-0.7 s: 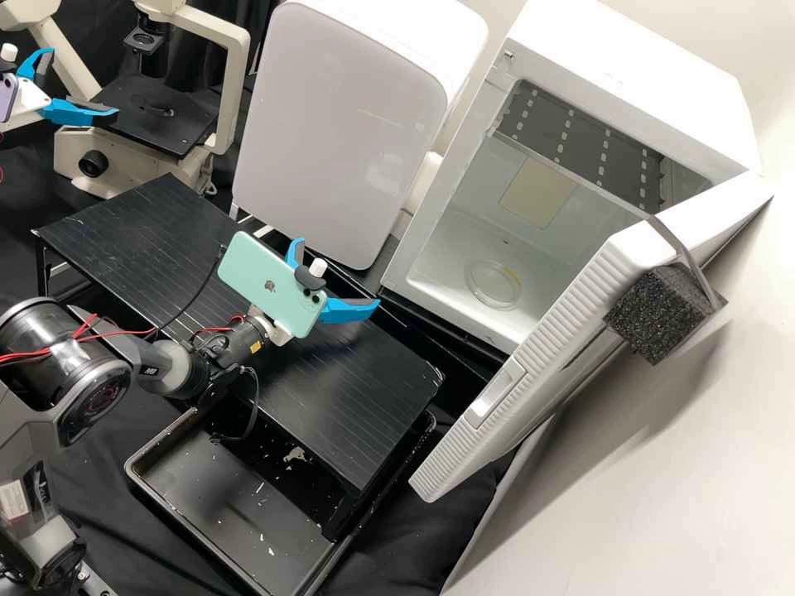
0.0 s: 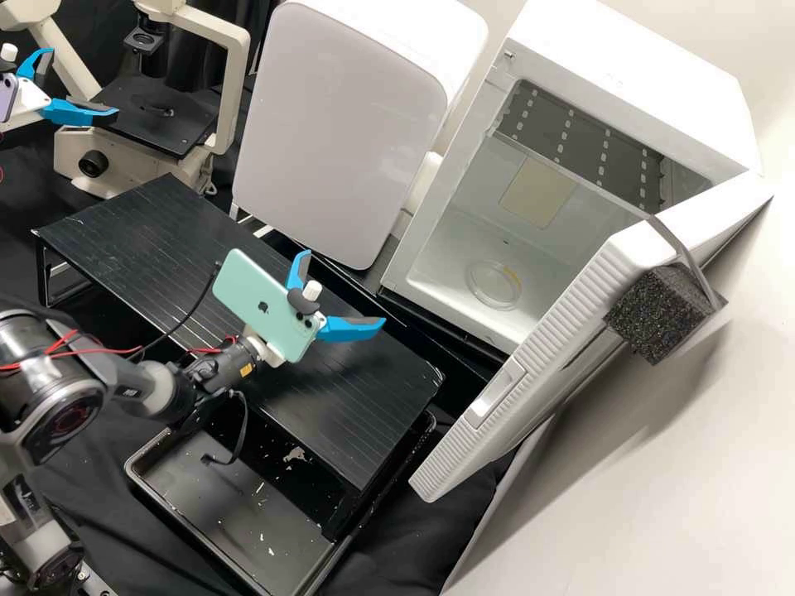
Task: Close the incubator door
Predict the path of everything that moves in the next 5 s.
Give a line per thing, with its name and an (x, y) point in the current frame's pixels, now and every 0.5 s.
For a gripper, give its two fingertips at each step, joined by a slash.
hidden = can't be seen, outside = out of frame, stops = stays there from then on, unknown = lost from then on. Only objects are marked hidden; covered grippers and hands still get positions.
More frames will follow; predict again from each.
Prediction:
white ribbed incubator door: (593, 333) (593, 333) (593, 333) (593, 333) (590, 330) (574, 311) (552, 279) (550, 275) (551, 263) (552, 248) (553, 233)
robot's right gripper: (385, 328)/(308, 255) (395, 412)/(335, 303) (419, 501)/(389, 367) (458, 530)/(433, 401) (461, 503)/(428, 375) (431, 444)/(379, 323) (385, 341)/(298, 243) (379, 339)/(289, 242) (425, 377)/(355, 282) (412, 337)/(333, 252) (381, 270)/(284, 203)

